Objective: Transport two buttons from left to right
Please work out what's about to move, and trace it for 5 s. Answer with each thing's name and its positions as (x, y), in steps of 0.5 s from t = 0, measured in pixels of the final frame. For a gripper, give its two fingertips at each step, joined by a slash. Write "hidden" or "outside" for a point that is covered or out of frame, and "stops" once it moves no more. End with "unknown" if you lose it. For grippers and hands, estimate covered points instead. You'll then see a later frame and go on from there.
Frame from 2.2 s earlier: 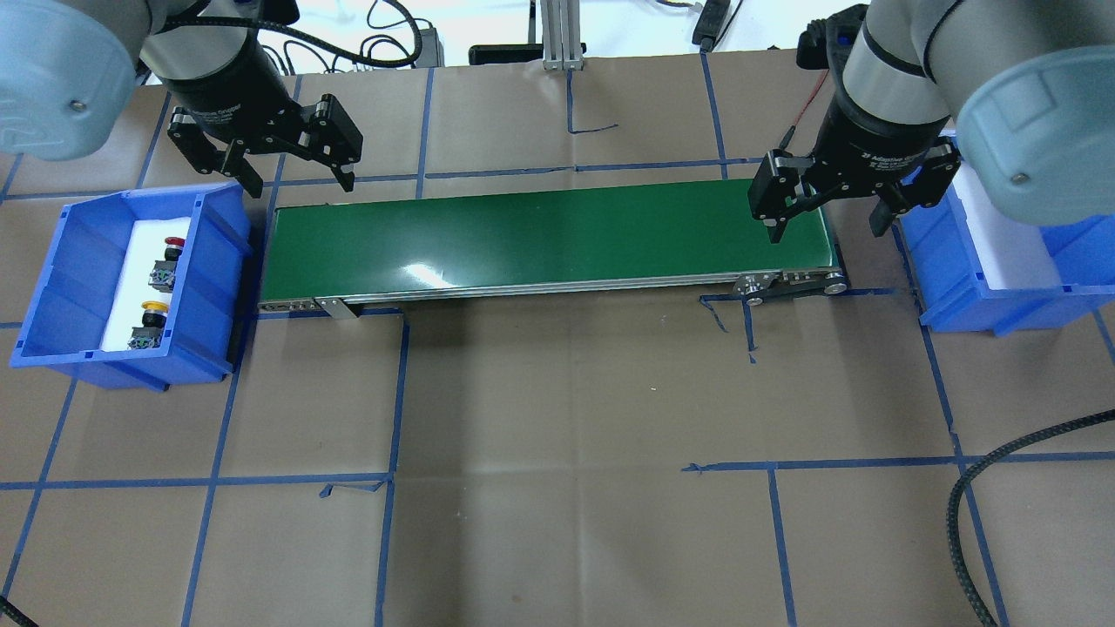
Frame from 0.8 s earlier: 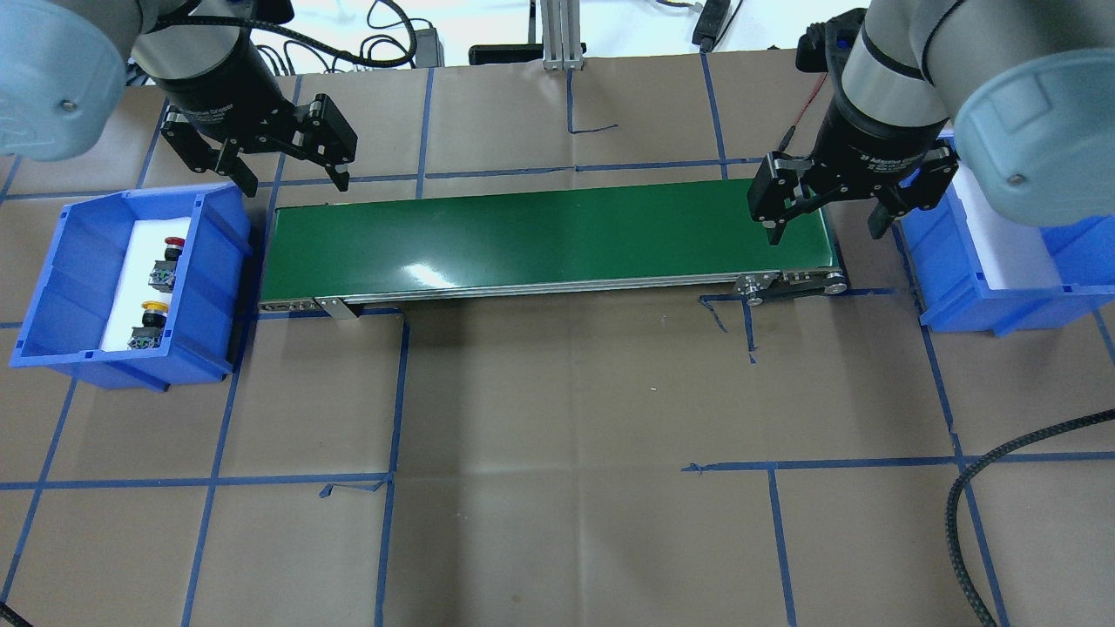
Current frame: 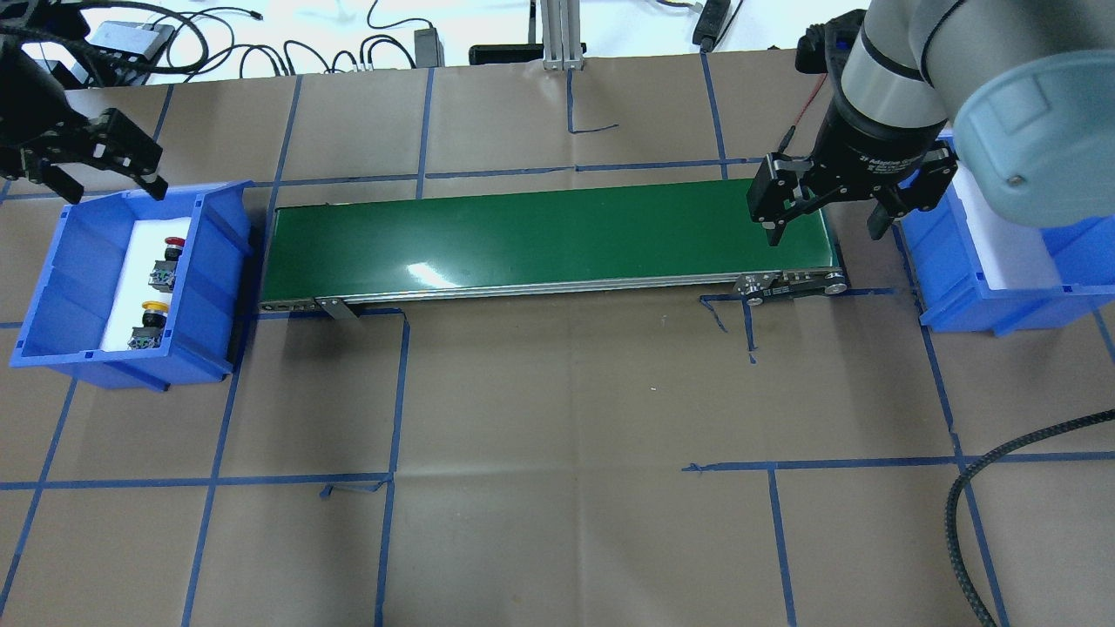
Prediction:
yellow-capped push button: (150, 324) (150, 324) (150, 324) (150, 324) (150, 324) (150, 324) (148, 324) (127, 324) (93, 300) (71, 262) (166, 195)
robot's left gripper: (89, 196)/(167, 192) (36, 238)/(108, 236) (42, 274)/(109, 274) (87, 301)/(150, 302) (113, 316)/(171, 315) (130, 331)/(187, 330) (137, 333)/(182, 333) (127, 333)/(154, 331) (79, 297)/(108, 294) (60, 244)/(91, 242) (154, 192)/(187, 192)

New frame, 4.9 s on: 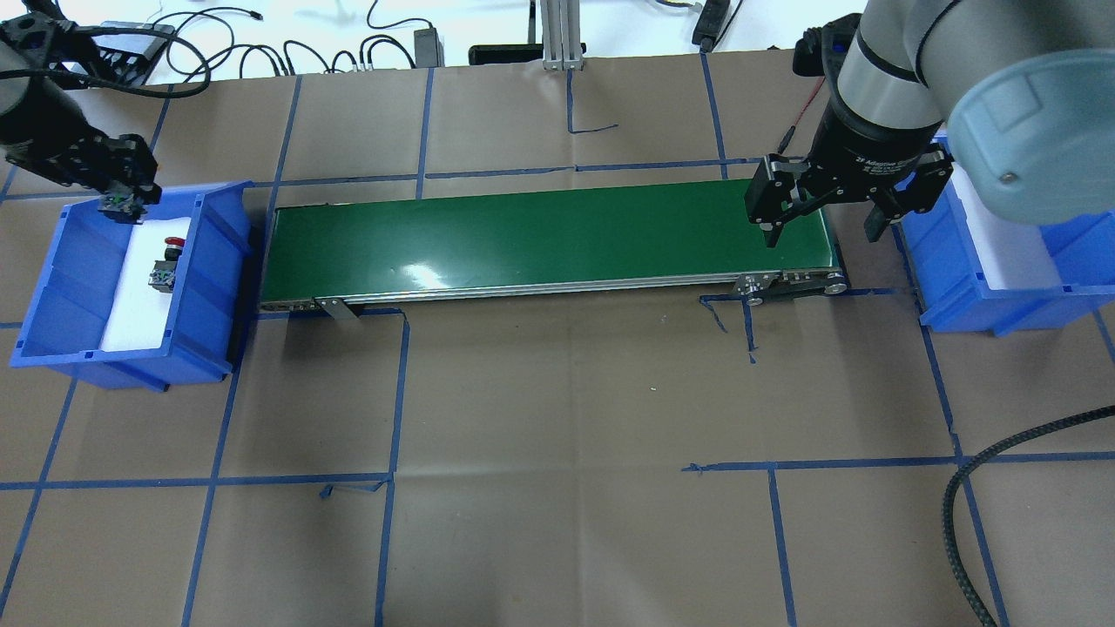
yellow-capped push button: (127, 195) (256, 200) (339, 227) (353, 241) (359, 244) (374, 244) (391, 244) (407, 242) (423, 240) (436, 240) (454, 238)
robot's left gripper: (114, 200)/(146, 199) (258, 203)/(290, 202) (336, 234)/(365, 231) (347, 250)/(375, 247) (349, 251)/(377, 248) (318, 218)/(380, 211) (286, 177)/(356, 170) (228, 168)/(300, 160) (142, 183)/(213, 175) (76, 217)/(144, 213) (91, 232)/(153, 231)

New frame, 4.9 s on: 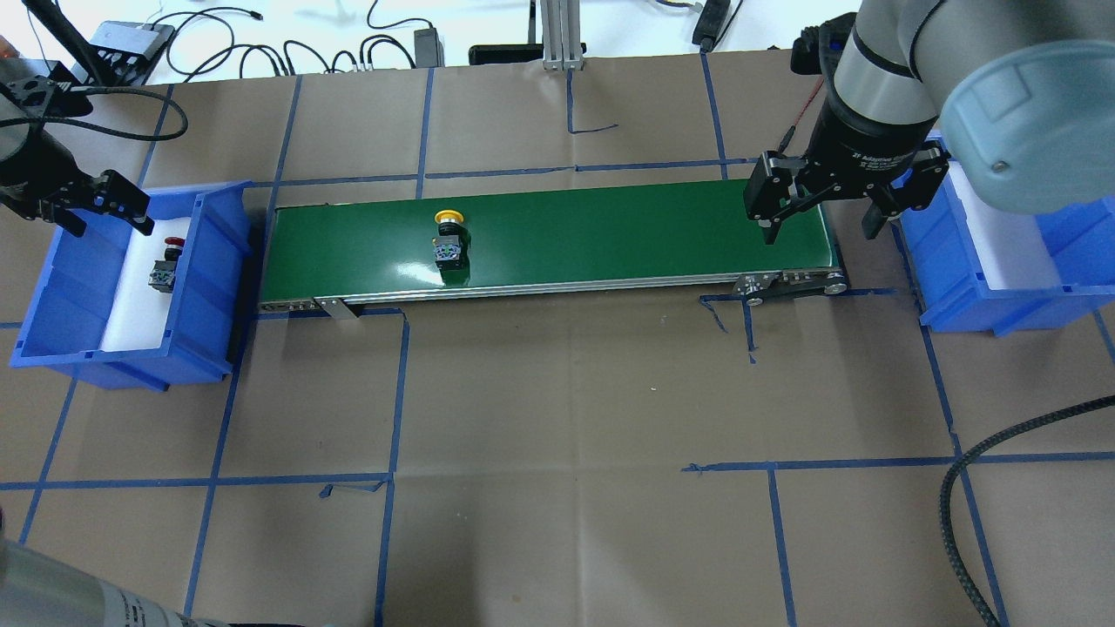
yellow-capped push button: (449, 239) (465, 237) (478, 237) (497, 235) (510, 235) (523, 233) (545, 232) (563, 231) (580, 230) (594, 230) (609, 228)
red-capped push button: (167, 265) (167, 265) (167, 265) (167, 265) (167, 265) (163, 259) (115, 218) (128, 198) (149, 180) (212, 178) (266, 196)
robot's left gripper: (82, 229)/(146, 227) (108, 245)/(165, 245) (128, 262)/(184, 263) (142, 269)/(196, 270) (148, 265)/(191, 266) (152, 254)/(176, 255) (108, 218)/(135, 219) (55, 186)/(84, 185) (106, 172)/(137, 170) (201, 178)/(233, 174) (269, 198)/(299, 193)

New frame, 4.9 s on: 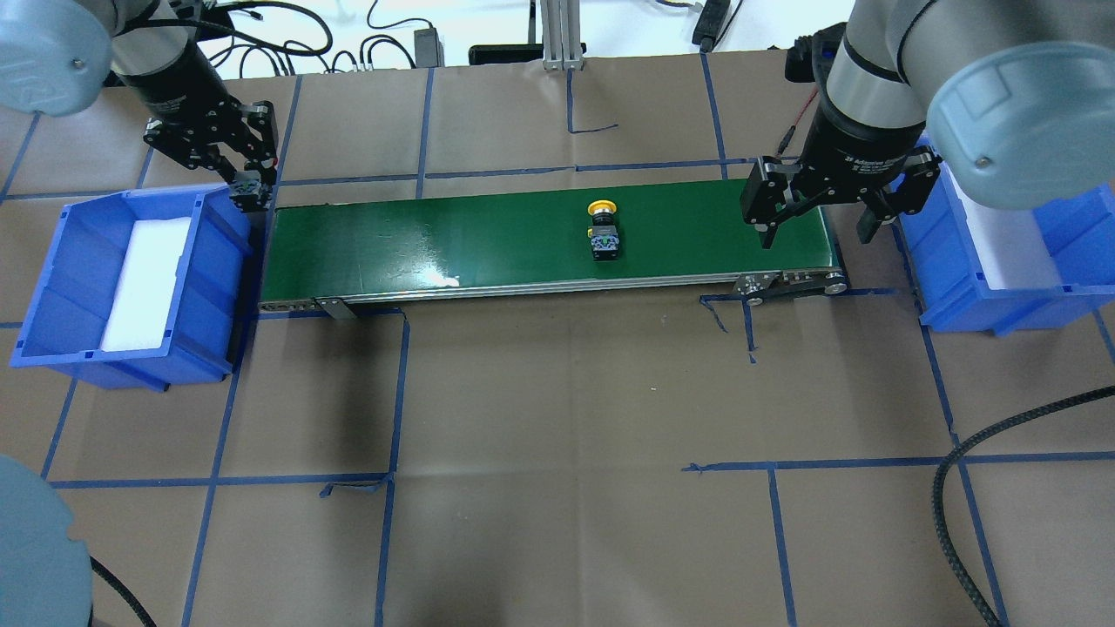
yellow-capped push button: (603, 228) (623, 228) (639, 227) (656, 226) (673, 225) (688, 224) (704, 222) (720, 221) (737, 221) (747, 219) (747, 209)
red-capped push button: (251, 183) (303, 228) (321, 241) (337, 247) (354, 246) (369, 246) (385, 245) (400, 243) (415, 242) (430, 241) (443, 240)
robot's left gripper: (252, 188)/(283, 183) (295, 228)/(323, 224) (303, 247)/(332, 244) (298, 235)/(351, 228) (277, 199)/(343, 191) (272, 180)/(348, 175) (258, 199)/(341, 197) (254, 207)/(339, 205) stops
robot's right gripper: (768, 240)/(858, 236) (769, 240)/(858, 236) (768, 240)/(858, 236) (768, 240)/(858, 236) (768, 241)/(858, 237) (761, 223)/(848, 219) (741, 165)/(821, 161) (722, 179)/(793, 176) (712, 231)/(776, 229) (717, 236)/(768, 235) (732, 221)/(760, 221)

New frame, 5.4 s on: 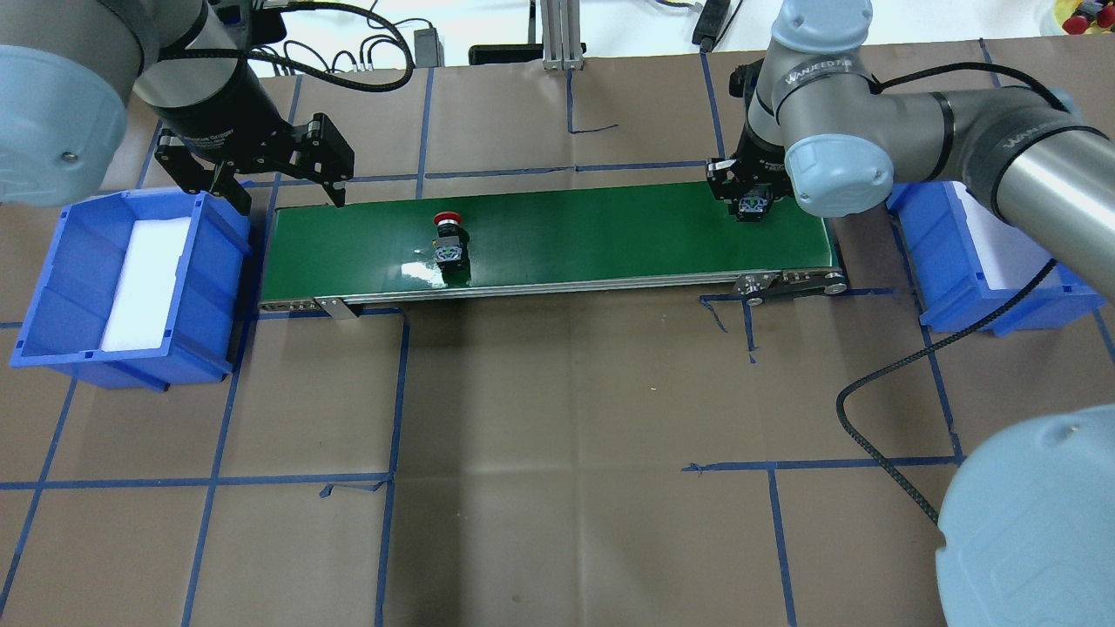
yellow-capped push button: (753, 195) (969, 132) (1034, 156) (1015, 238) (1003, 259) stops
red-capped push button: (449, 240) (471, 239) (482, 237) (503, 235) (519, 235) (535, 234) (552, 233) (567, 232) (581, 232) (598, 231) (614, 229)
robot's right gripper: (771, 172)/(801, 171) (952, 137)/(984, 131) (1028, 200)/(1058, 193) (1007, 257)/(1035, 252) (994, 278)/(1021, 273) (986, 278)/(1030, 270) (1006, 233)/(1073, 220) (1025, 185)/(1098, 169) (968, 121)/(1053, 112) (855, 108)/(939, 104) (772, 137)/(849, 131)

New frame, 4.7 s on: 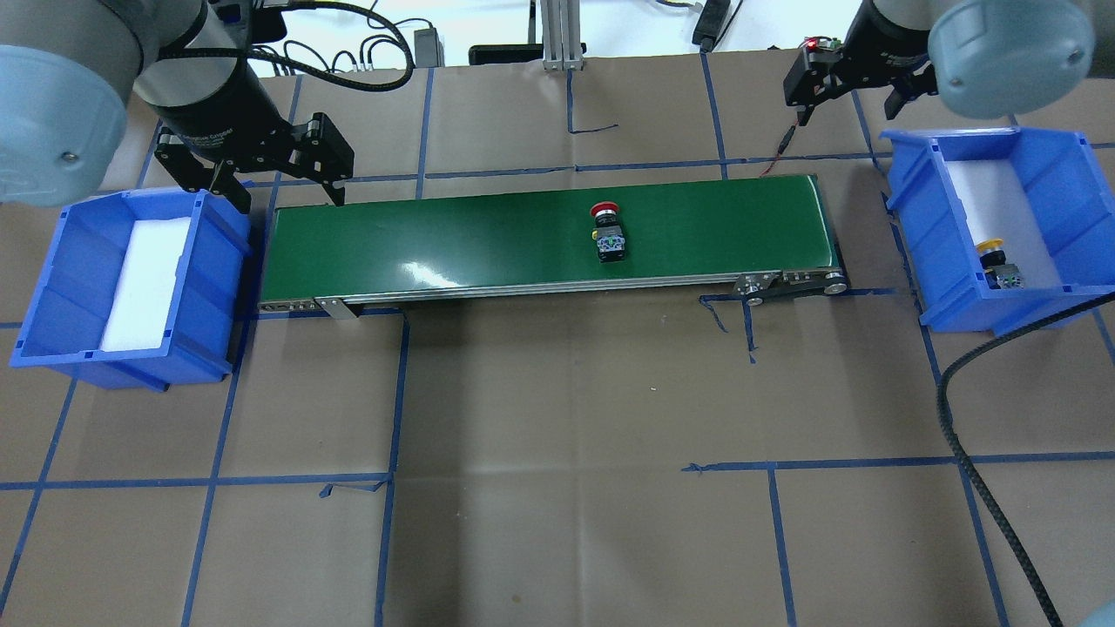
red-capped push button: (608, 230) (620, 228) (640, 228) (651, 226) (674, 226) (692, 225) (707, 224) (724, 223) (740, 221) (749, 223) (754, 216)
robot's right gripper: (812, 115)/(893, 110) (751, 147)/(825, 143) (739, 139)/(811, 136) (735, 140)/(804, 137) (734, 145)/(802, 142) (733, 146)/(801, 143) (729, 158)/(796, 155) (721, 196)/(784, 198) (715, 210)/(777, 214) (728, 226)/(765, 228) (752, 199)/(783, 200)

